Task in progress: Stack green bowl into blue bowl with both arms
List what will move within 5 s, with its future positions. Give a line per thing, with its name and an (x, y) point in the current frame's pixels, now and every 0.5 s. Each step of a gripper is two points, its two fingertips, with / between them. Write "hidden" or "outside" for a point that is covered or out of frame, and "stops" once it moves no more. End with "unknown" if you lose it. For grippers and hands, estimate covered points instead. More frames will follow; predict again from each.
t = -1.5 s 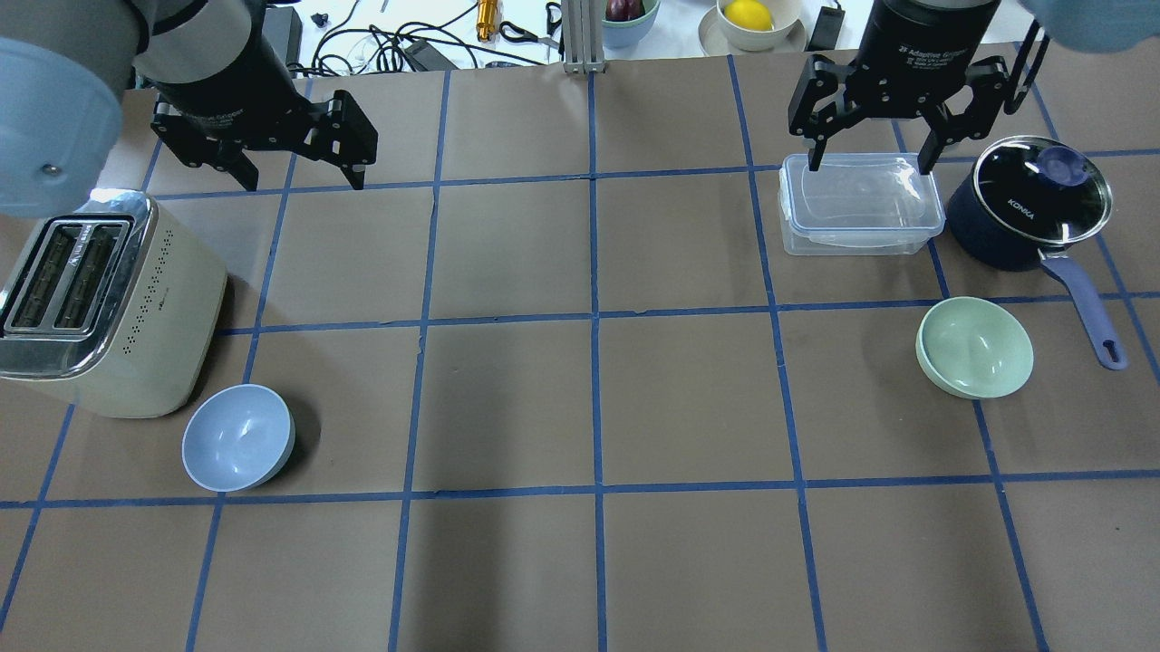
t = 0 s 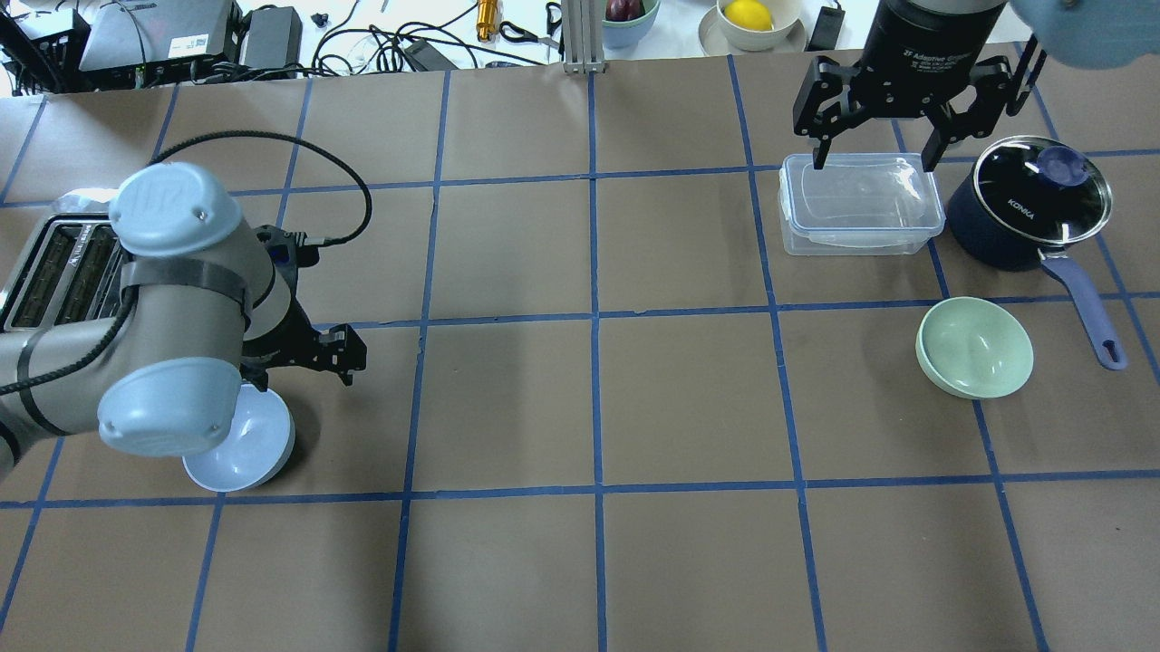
blue bowl: (237, 438) (242, 438) (246, 438) (279, 418) (409, 361) (518, 319) (574, 310) (589, 310) stops
robot's left gripper: (270, 381)/(347, 375) (259, 434)/(333, 429) (279, 445)/(325, 444) (316, 421)/(319, 421) (450, 345)/(453, 344) (573, 297)/(576, 296) (618, 289)/(623, 286) (619, 282)/(646, 273) (539, 224)/(612, 206) (344, 197)/(432, 194) (219, 196)/(315, 201)

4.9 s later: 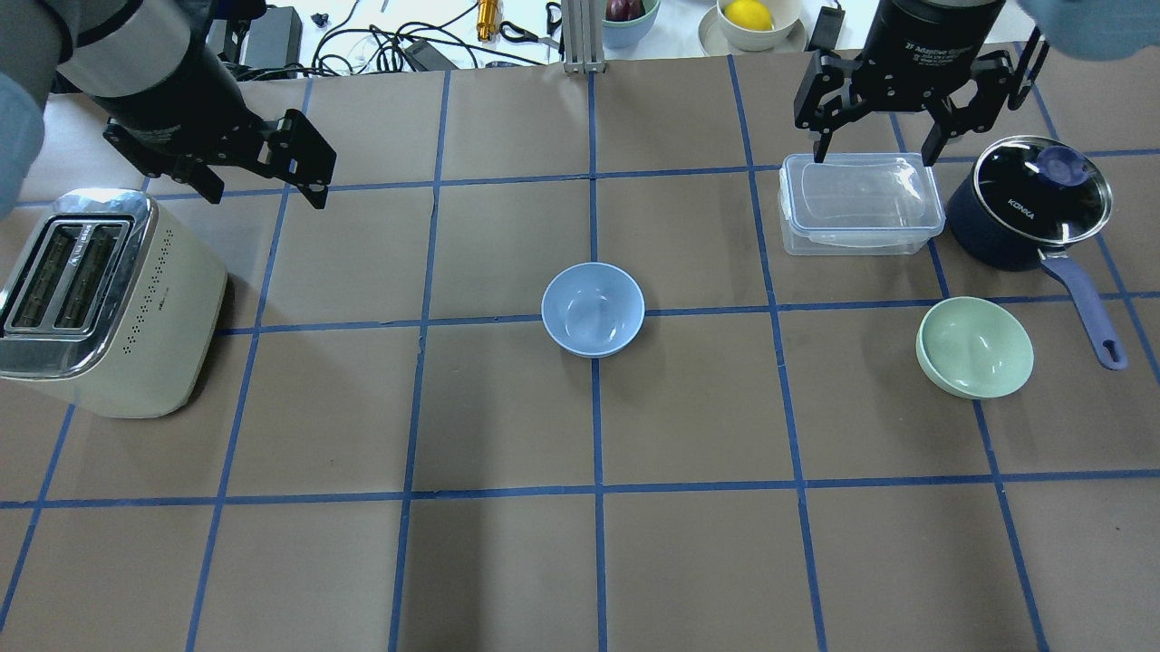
robot's left gripper: (225, 196)/(321, 200) (212, 180)/(308, 184) stops
robot's right gripper: (822, 156)/(922, 160) (822, 156)/(922, 160) (822, 156)/(922, 160) (822, 156)/(922, 160) (822, 156)/(921, 160) (821, 153)/(921, 157) (819, 160)/(917, 164) (845, 159)/(943, 162) (977, 194)/(1069, 204) (983, 288)/(1063, 303) (981, 361)/(1058, 372)

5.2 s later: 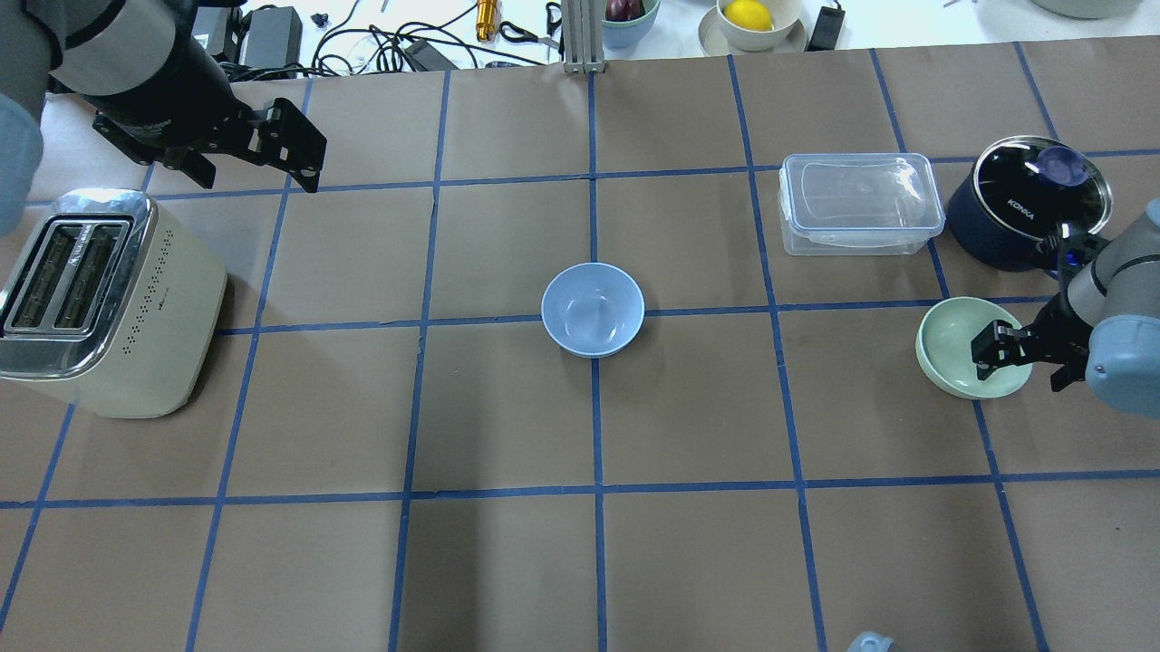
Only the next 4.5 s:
green bowl: (973, 348) (964, 356) (944, 343) (848, 292) (704, 271) (609, 283) (594, 303) stops
robot's right gripper: (984, 370)/(1059, 382) (998, 371)/(1037, 376) (1005, 354)/(1008, 355) (913, 285)/(916, 285) (747, 283)/(751, 284) (657, 289)/(660, 290) (640, 309)/(644, 310) (661, 266)/(710, 273) (714, 193)/(802, 200) (811, 179)/(912, 181)

